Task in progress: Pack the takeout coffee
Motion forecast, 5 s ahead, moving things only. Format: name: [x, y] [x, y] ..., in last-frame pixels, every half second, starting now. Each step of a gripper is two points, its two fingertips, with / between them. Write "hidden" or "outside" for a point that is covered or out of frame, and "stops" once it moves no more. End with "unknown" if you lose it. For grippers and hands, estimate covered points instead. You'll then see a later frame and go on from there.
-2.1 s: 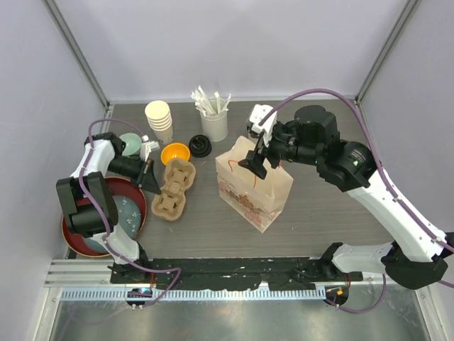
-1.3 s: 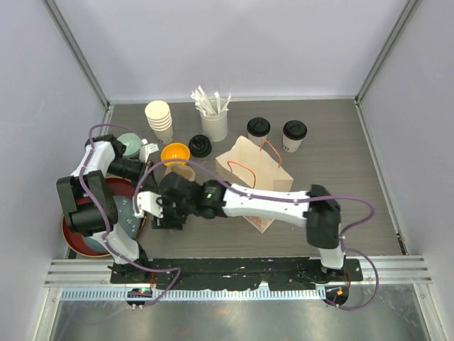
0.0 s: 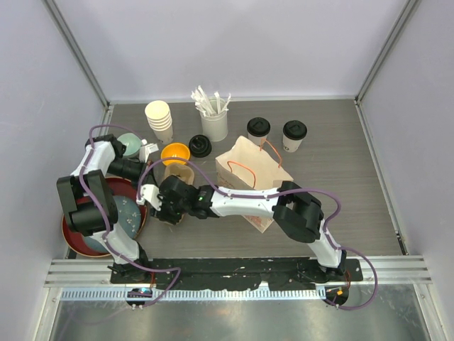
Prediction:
brown pulp cup carrier: [175, 194] [174, 195] [173, 193] [167, 191] [165, 188] [169, 183] [174, 177] [165, 194] [164, 197] stops
brown pulp cup carrier: [175, 195] [174, 196] [173, 195] [167, 192] [163, 194] [163, 200] [163, 206] stops
robot's left gripper: [161, 195]/[162, 195] [160, 195]/[162, 195] [147, 180]/[156, 181] [142, 183]/[151, 184] [145, 196]/[152, 196] [151, 209]/[152, 209] [145, 199]/[154, 198] [149, 173]/[159, 172] [157, 180]/[161, 179] [160, 183]/[164, 182] [164, 182]/[164, 182]
robot's right gripper: [161, 219]/[163, 211] [162, 215]/[163, 215] [161, 207]/[161, 207] [157, 192]/[157, 191] [155, 189]/[155, 188] [156, 184]/[156, 183] [166, 177]/[166, 177] [171, 210]/[171, 210] [170, 216]/[170, 215] [168, 216]/[168, 215] [168, 223]/[166, 216]

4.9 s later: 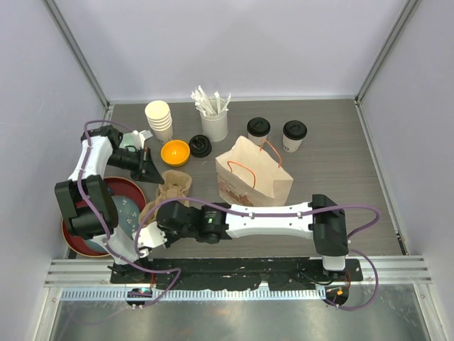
paper bag with orange handles: [253, 185] [253, 185] [253, 185] [253, 185] [253, 185] [253, 185] [253, 185] [253, 185] [253, 185] [244, 182] [226, 177]
brown pulp cup carrier: [166, 198] [164, 202] [164, 204] [165, 204] [165, 200] [167, 182] [206, 137] [295, 96] [329, 121] [331, 148] [323, 161]
robot's left gripper: [164, 182]/[164, 182] [164, 186]/[164, 186] [164, 186]/[165, 186] [165, 185]/[165, 185] [158, 176]/[166, 175] [142, 126]/[156, 128] [176, 104]/[192, 114] [235, 124]/[240, 150] [256, 135]/[253, 162] [252, 153]/[252, 154] [213, 154]/[213, 155]
robot's right gripper: [168, 220]/[167, 219] [167, 234]/[160, 210] [162, 209]/[165, 186] [167, 211]/[173, 192] [164, 203]/[168, 193] [161, 181]/[166, 172] [207, 128]/[215, 119] [302, 91]/[313, 89] [332, 131]/[342, 133] [333, 149]/[342, 151] [321, 162]/[330, 163]

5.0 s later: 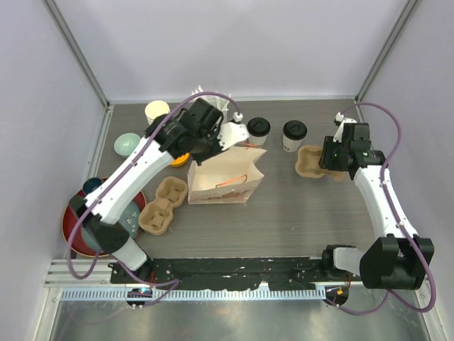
paper bag with orange handles: [224, 177] [206, 171] [209, 170] [210, 173] [213, 173] [210, 175] [208, 176] [221, 177] [223, 179] [233, 184] [232, 179]
brown pulp cup carrier: [323, 163] [293, 189] [292, 190] [294, 179] [279, 145] [244, 142] [225, 164] [238, 186] [229, 194] [233, 191] [229, 187]
robot's left gripper: [209, 154]/[209, 155] [192, 159]/[192, 159] [196, 163]/[196, 163] [196, 165]/[196, 165] [194, 162]/[194, 162] [192, 165]/[192, 165] [197, 168]/[197, 168] [203, 169]/[203, 169] [200, 165]/[200, 165] [214, 181]/[214, 181] [213, 174]/[213, 174]
robot's right gripper: [320, 163]/[329, 164] [288, 190]/[298, 187] [285, 194]/[298, 190] [291, 178]/[299, 176] [281, 137]/[291, 134] [236, 140]/[245, 136] [223, 164]/[229, 159] [246, 182]/[254, 178] [236, 192]/[244, 185] [236, 183]/[245, 177] [228, 180]/[237, 175]

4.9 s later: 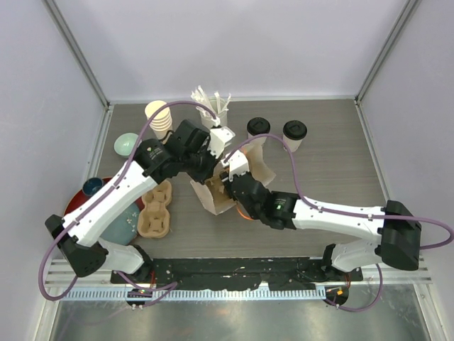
paper bag with orange handles: [231, 179] [236, 183] [238, 185] [237, 187] [236, 190] [240, 191] [249, 196] [253, 199] [254, 197] stops
brown pulp cup carrier: [228, 187] [234, 192] [237, 193] [237, 195] [237, 197] [241, 198] [248, 203] [253, 205] stops
robot's left gripper: [213, 175]/[213, 175] [207, 167]/[207, 168] [210, 171]/[210, 171] [211, 173]/[211, 173] [210, 170]/[210, 170] [209, 167]/[217, 174] [224, 160]/[233, 178] [226, 167]/[232, 180] [220, 158]/[233, 180] [231, 158]/[241, 165] [229, 169]/[237, 175]
robot's right gripper: [228, 177]/[237, 173] [236, 192]/[243, 187] [235, 190]/[243, 184] [237, 190]/[244, 184] [240, 196]/[246, 190] [241, 197]/[247, 191] [243, 203]/[248, 197] [245, 202]/[251, 195] stops

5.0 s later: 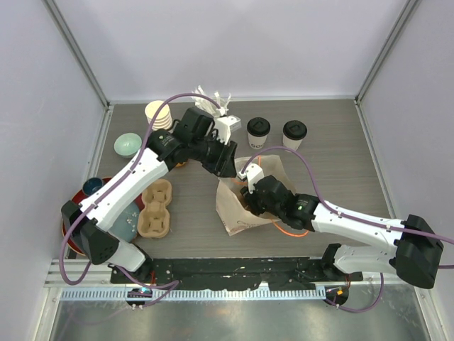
paper bag with orange handles: [254, 195] [254, 196] [246, 194] [235, 198] [227, 197] [229, 191] [230, 195] [230, 204] [229, 206] [228, 204] [227, 202]
brown pulp cup carrier: [254, 202] [254, 202] [248, 203] [238, 205] [230, 203] [233, 199] [232, 203] [230, 210] stops
robot's left gripper: [229, 169]/[236, 174] [231, 170]/[231, 170] [229, 168]/[229, 169] [218, 177]/[218, 177] [216, 163]/[216, 163] [223, 159]/[223, 159] [228, 166]/[228, 167] [214, 176]/[214, 177] [208, 175]/[208, 175] [212, 177]/[212, 177] [210, 178]/[210, 179]
robot's right gripper: [246, 200]/[252, 195] [246, 202]/[252, 197] [242, 202]/[249, 197] [233, 207]/[240, 202] [223, 204]/[230, 200] [220, 196]/[228, 194] [220, 200]/[227, 198] [217, 208]/[224, 205] [222, 214]/[230, 209] [222, 222]/[230, 214] [216, 225]/[234, 210]

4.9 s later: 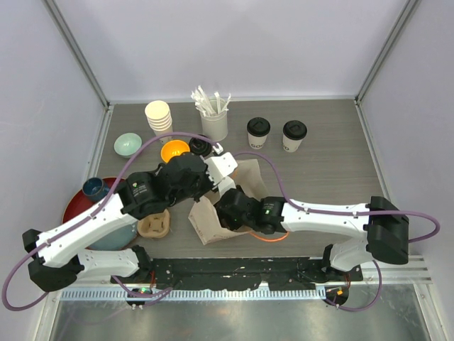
paper bag with orange handles: [228, 202] [224, 201] [223, 197] [228, 193] [228, 197] [225, 201] [223, 203] [222, 197] stops
robot's left gripper: [210, 178]/[211, 179] [206, 174]/[206, 174] [206, 171]/[206, 171] [209, 180]/[209, 180] [211, 176]/[211, 177] [210, 179]/[211, 180] [210, 181]/[210, 182] [200, 161]/[218, 181] [185, 134]/[201, 155] [158, 132]/[181, 150] [168, 140]/[189, 155]
robot's right gripper: [216, 225]/[234, 210] [213, 222]/[232, 205] [220, 210]/[239, 195] [212, 197]/[233, 185] [218, 196]/[238, 182] [222, 167]/[244, 149] [235, 163]/[256, 145] [238, 164]/[256, 148] [285, 116]/[310, 112] [291, 129]/[307, 128] [285, 131]/[296, 126]

